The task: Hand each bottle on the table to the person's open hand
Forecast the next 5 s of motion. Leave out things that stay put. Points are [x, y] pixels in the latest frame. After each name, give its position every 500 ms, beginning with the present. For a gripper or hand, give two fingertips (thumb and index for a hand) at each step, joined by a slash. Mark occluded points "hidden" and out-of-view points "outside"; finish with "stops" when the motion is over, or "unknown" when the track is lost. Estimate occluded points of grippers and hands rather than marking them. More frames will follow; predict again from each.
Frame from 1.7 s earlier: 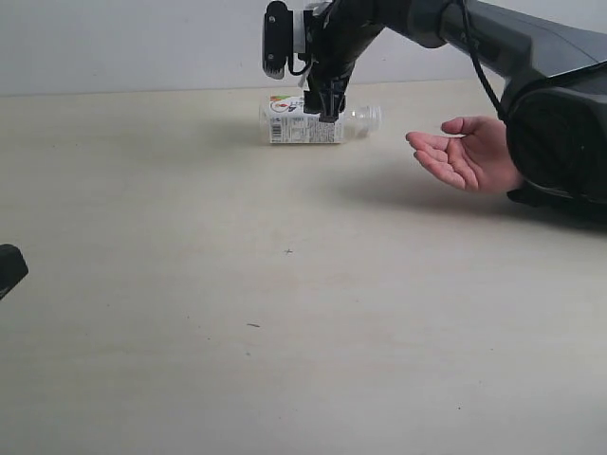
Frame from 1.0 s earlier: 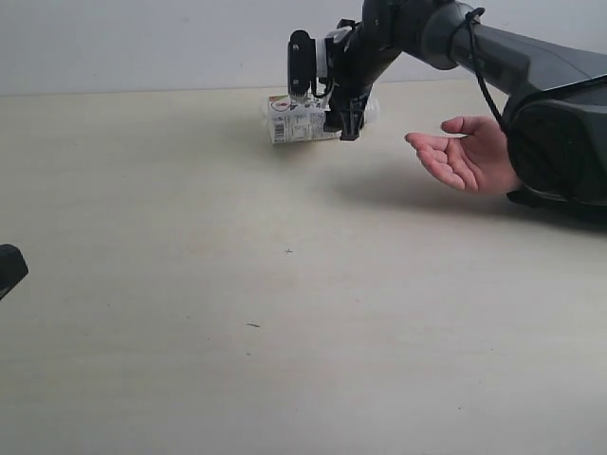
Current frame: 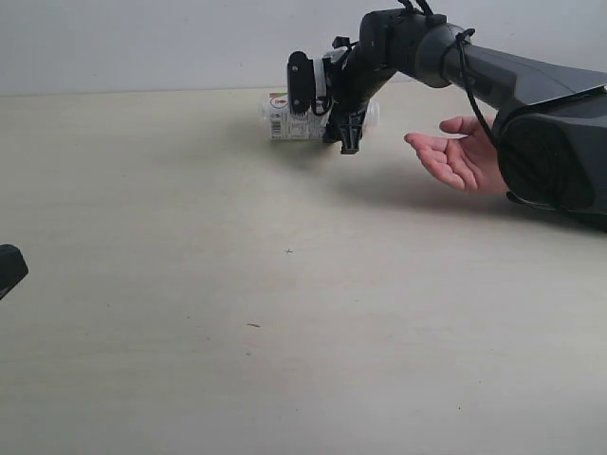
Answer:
clear plastic bottle with white label: [317, 117] [316, 95] [358, 79] [429, 68] [482, 67] [461, 106] [454, 121] [455, 119] [455, 118] [455, 118] [458, 123]
person's hand: [441, 126]/[406, 137] [440, 134]/[399, 146] [439, 135]/[397, 147] [438, 133]/[397, 143] [438, 131]/[398, 139] [440, 126]/[400, 135] [441, 121]/[403, 128] [442, 119]/[404, 125] [443, 119]/[405, 124] [444, 119]/[405, 124] [450, 122]/[408, 130]
robot's right gripper: [329, 141]/[326, 97] [326, 129]/[329, 84] [355, 65]/[383, 23] [427, 39]/[481, 14] [463, 99]/[527, 77] [430, 132]/[489, 120] [430, 139]/[488, 127] [428, 139]/[493, 124] [431, 129]/[498, 113] [430, 66]/[503, 49] outside

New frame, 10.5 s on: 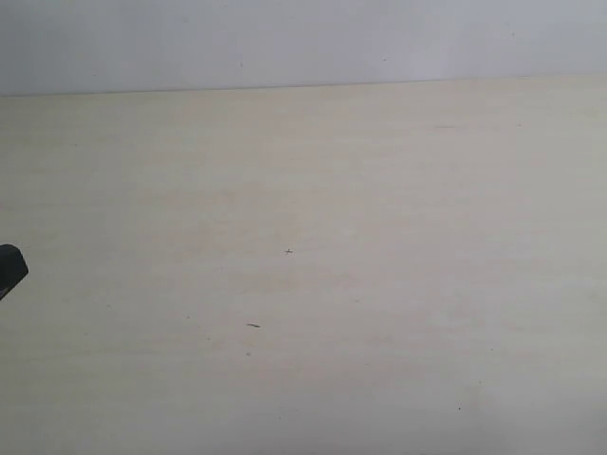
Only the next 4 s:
robot's left gripper: [25, 260]/[25, 260] outside/[0, 246] outside outside outside outside stops

